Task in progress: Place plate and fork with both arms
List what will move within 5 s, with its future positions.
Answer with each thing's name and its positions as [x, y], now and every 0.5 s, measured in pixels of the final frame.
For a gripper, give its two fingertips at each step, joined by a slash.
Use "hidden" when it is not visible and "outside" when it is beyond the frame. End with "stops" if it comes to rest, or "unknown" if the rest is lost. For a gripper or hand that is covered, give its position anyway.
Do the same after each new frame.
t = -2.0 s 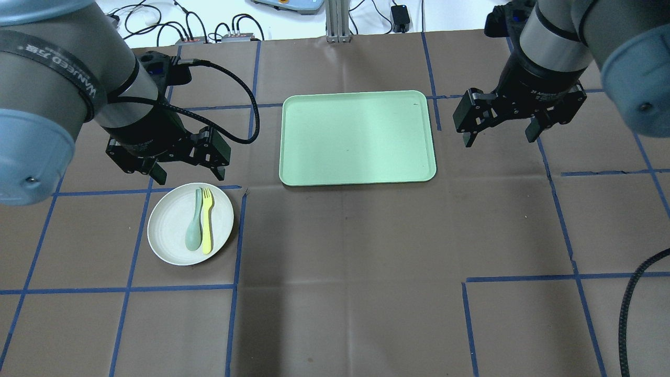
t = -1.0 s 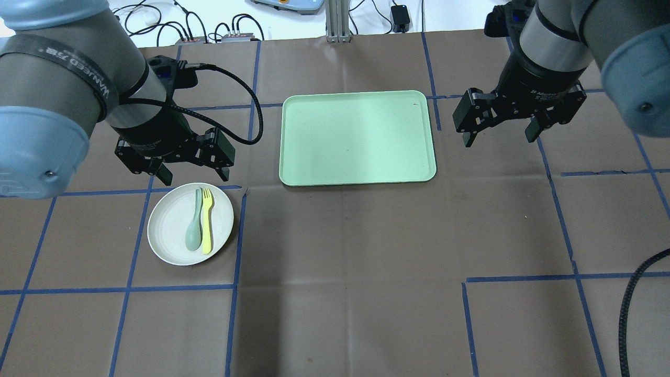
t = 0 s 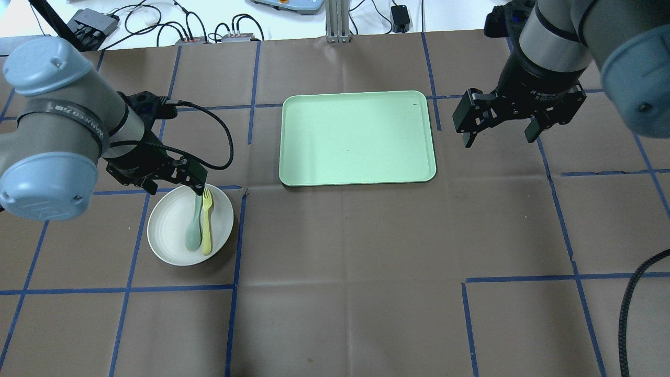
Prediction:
white round plate: [191, 224] [191, 224] [191, 224] [195, 223] [199, 222] [217, 210] [253, 184] [307, 148] [340, 129] stops
yellow plastic fork: [206, 220] [206, 220] [206, 220] [210, 219] [215, 219] [232, 208] [268, 181] [319, 145] [351, 128] stops
pale green spoon: [195, 220] [195, 220] [195, 220] [199, 219] [202, 218] [221, 207] [257, 181] [309, 146] [341, 128] stops
robot's left gripper: [158, 191]/[201, 191] [132, 211]/[170, 209] [131, 214]/[164, 214] [141, 225]/[164, 224] [158, 229]/[162, 229] [176, 213]/[178, 212] [217, 188]/[219, 188] [267, 154]/[269, 153] [302, 134]/[303, 133] [307, 133]/[309, 133] [303, 136]/[315, 131]

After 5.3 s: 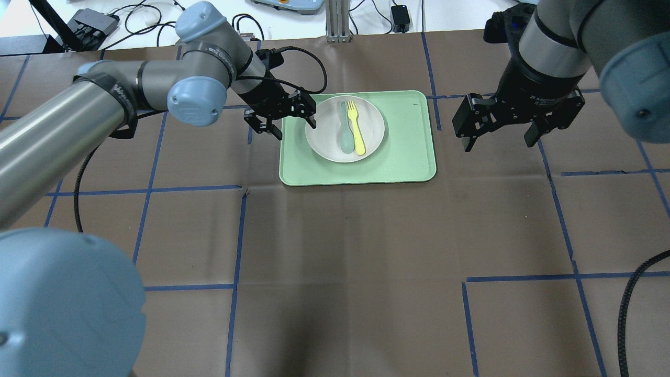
robot's left gripper: [281, 137]/[310, 126] [200, 147]/[247, 142] [152, 180]/[206, 176] [155, 174]/[207, 170] [156, 147]/[207, 143] [147, 144]/[199, 142] [149, 147]/[201, 145] [150, 145]/[202, 142] [152, 145]/[203, 142] stops
robot's right gripper: [468, 146]/[524, 143] [466, 135]/[523, 131] [437, 94]/[491, 92] [372, 75]/[421, 74] [343, 94]/[385, 93] [344, 105]/[379, 105] [356, 117]/[373, 116] [356, 124]/[373, 124] stops

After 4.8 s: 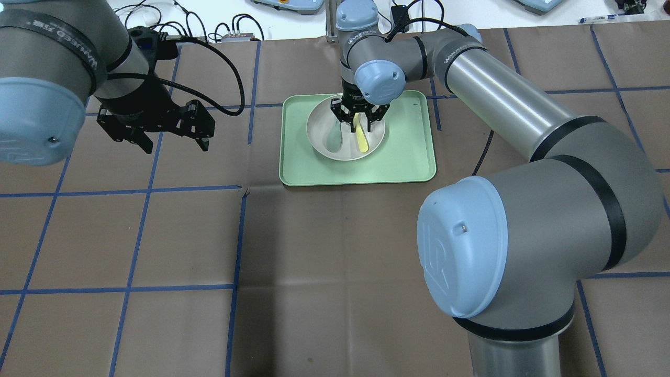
yellow plastic fork: [358, 126] [359, 126] [360, 126] [360, 124] [361, 113] [391, 104] [418, 111] [421, 115] [419, 119] [417, 123] [417, 124]
robot's right gripper: [354, 129]/[370, 128] [356, 129]/[369, 129] [357, 129]/[366, 129] [360, 129]/[363, 129] [359, 117]/[363, 117] [388, 109]/[391, 108] [418, 114]/[422, 114] [417, 124]/[420, 124] [412, 125]/[416, 125] [402, 120]/[428, 118] [415, 101]/[454, 96]

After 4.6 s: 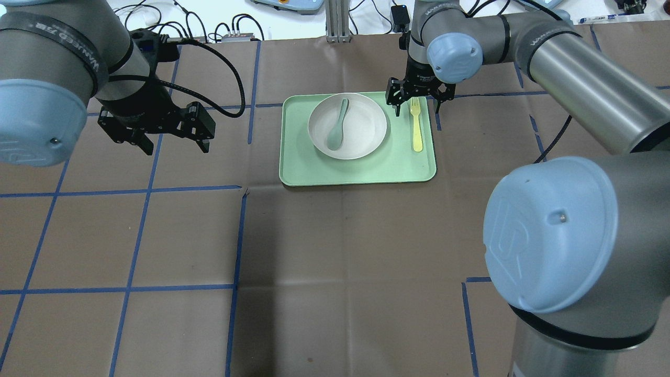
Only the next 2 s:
robot's right gripper: [401, 114]/[435, 112] [424, 96]/[465, 90] [449, 101]/[497, 94] [460, 136]/[512, 128] [468, 136]/[521, 128]

